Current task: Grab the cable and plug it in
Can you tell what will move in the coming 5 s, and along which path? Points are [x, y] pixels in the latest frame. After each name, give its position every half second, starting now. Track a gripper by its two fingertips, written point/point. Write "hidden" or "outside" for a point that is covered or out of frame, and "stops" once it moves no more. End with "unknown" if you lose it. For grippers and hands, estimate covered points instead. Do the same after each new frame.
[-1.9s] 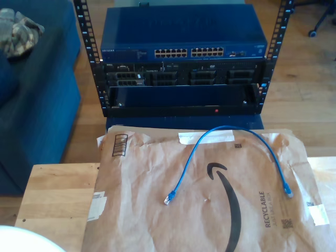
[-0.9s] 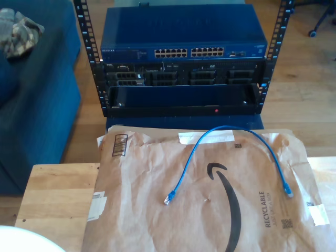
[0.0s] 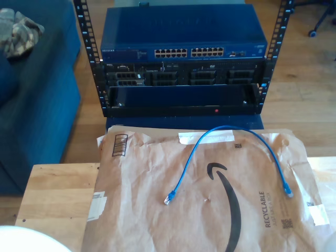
blue ethernet cable: [230, 154] [230, 154] [230, 154] [230, 154] [230, 154] [230, 154] [230, 154] [230, 154] [240, 159] [256, 168] [272, 177]
robot's left gripper: outside outside outside outside/[50, 228] outside/[51, 230] outside/[52, 233] outside/[52, 236] outside/[53, 240] outside/[53, 241] outside/[53, 240] [87, 211]/[97, 180]
robot's right gripper: outside outside outside [302, 181]/[333, 212] [203, 165]/[231, 185] [190, 165]/[216, 182] [184, 171]/[209, 187] [173, 168]/[193, 181] [175, 170]/[190, 179] [181, 173]/[183, 175] [218, 164]/[220, 166]

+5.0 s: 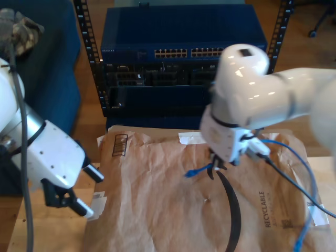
blue ethernet cable: [272, 177] [299, 176] [307, 186] [296, 164] [289, 144] [288, 135] [281, 139] [272, 145] [263, 151] [255, 154] [252, 151]
robot's left gripper: [87, 211]/[97, 180] [136, 152]/[143, 123] [165, 79]/[171, 46] [177, 84]/[184, 53] [186, 83]/[193, 51] [191, 78]/[198, 47] [192, 76]/[199, 45] [193, 75]/[200, 44] [189, 73]/[195, 43] [189, 74]/[195, 44] [190, 75]/[195, 48]
robot's right gripper: [218, 164]/[220, 166] [253, 160]/[254, 163] [271, 164]/[272, 167] [274, 114]/[274, 117] [283, 72]/[283, 75] [285, 57]/[285, 60] [274, 66]/[274, 69] [264, 75]/[264, 78] [248, 86]/[248, 89] [233, 88]/[233, 91] [227, 84]/[227, 87]

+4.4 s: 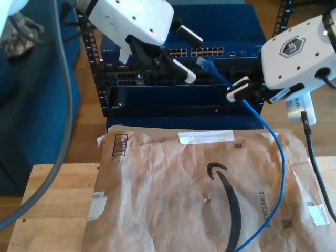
blue ethernet cable: [256, 154] [252, 151] [252, 151] [251, 150] [250, 150] [246, 151] [241, 152] [237, 147] [234, 143] [240, 138] [239, 137]
robot's left gripper: [189, 73]/[195, 43] [189, 75]/[195, 47] [189, 70]/[192, 50] [191, 61]/[194, 43] [191, 65]/[194, 50] [192, 64]/[194, 54] [194, 61]/[195, 58] [182, 56]/[182, 53] [167, 53]/[168, 53] [162, 43]/[164, 44] [156, 42]/[160, 43]
robot's right gripper: [233, 92]/[233, 95] [226, 86]/[226, 89] [227, 84]/[227, 86] [227, 83]/[227, 86] [226, 83]/[226, 86] [226, 84]/[226, 87] [225, 84]/[225, 87] [233, 44]/[232, 83] [244, 12]/[238, 62] [205, 10]/[200, 68] outside/[210, 60]

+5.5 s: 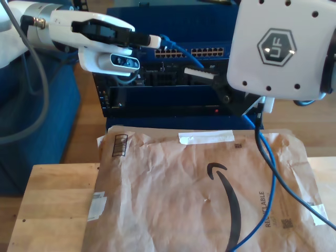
blue ethernet cable: [238, 137] [242, 130] [241, 129] [237, 133] [235, 138] [237, 137] [237, 138] [237, 139] [237, 139] [241, 137] [244, 134]
robot's left gripper: [156, 44]/[159, 45] [152, 31]/[156, 32] [147, 22]/[152, 23] [151, 26]/[155, 27] [154, 34]/[158, 35] [151, 36]/[155, 37] [150, 37]/[155, 38] [150, 37]/[154, 38] [150, 39]/[155, 40] [151, 39]/[155, 40] [145, 39]/[165, 43]
robot's right gripper: [200, 3]/[191, 68] [196, 7]/[188, 71] [199, 3]/[189, 68] outside/[188, 56] outside/[184, 62] [179, 12]/[173, 72] [173, 22]/[169, 58] [171, 31]/[168, 57] [170, 31]/[167, 55] [168, 34]/[166, 50] [174, 30]/[173, 38]

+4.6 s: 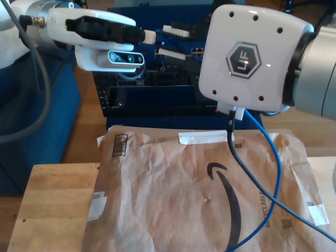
blue ethernet cable: [242, 137] [245, 133] [263, 150] [281, 167] [299, 184] [299, 187] [299, 190] [298, 192] [298, 194] [287, 188] [269, 176]
robot's left gripper: [151, 39]/[155, 40] [142, 37]/[167, 42] [128, 54]/[144, 60] [28, 141]/[34, 134] outside outside outside outside outside outside outside
robot's right gripper: [168, 35]/[166, 49] [174, 31]/[173, 38] [171, 43]/[170, 50] [252, 69]/[250, 73] [281, 83]/[280, 87] [283, 90]/[283, 94] [278, 95]/[278, 99] [276, 100]/[276, 104] [275, 103]/[275, 107] [269, 104]/[269, 108] [228, 89]/[228, 93]

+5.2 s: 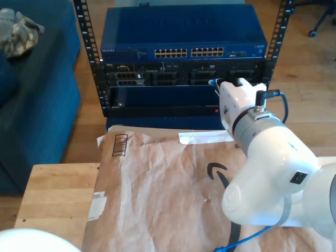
blue ethernet cable: [262, 171] [261, 169] [260, 167] [261, 164] [263, 160] [266, 156] [264, 151] [255, 143] [250, 141] [252, 138] [253, 137]
robot's right gripper: [220, 84]/[220, 88] [216, 92]/[217, 96] [203, 96]/[203, 100] [218, 88]/[218, 92] [235, 80]/[234, 83] [242, 68]/[241, 71] [241, 61]/[240, 64] [232, 64]/[232, 67] [223, 62]/[223, 65] [230, 58]/[229, 61] [229, 56]/[228, 59]

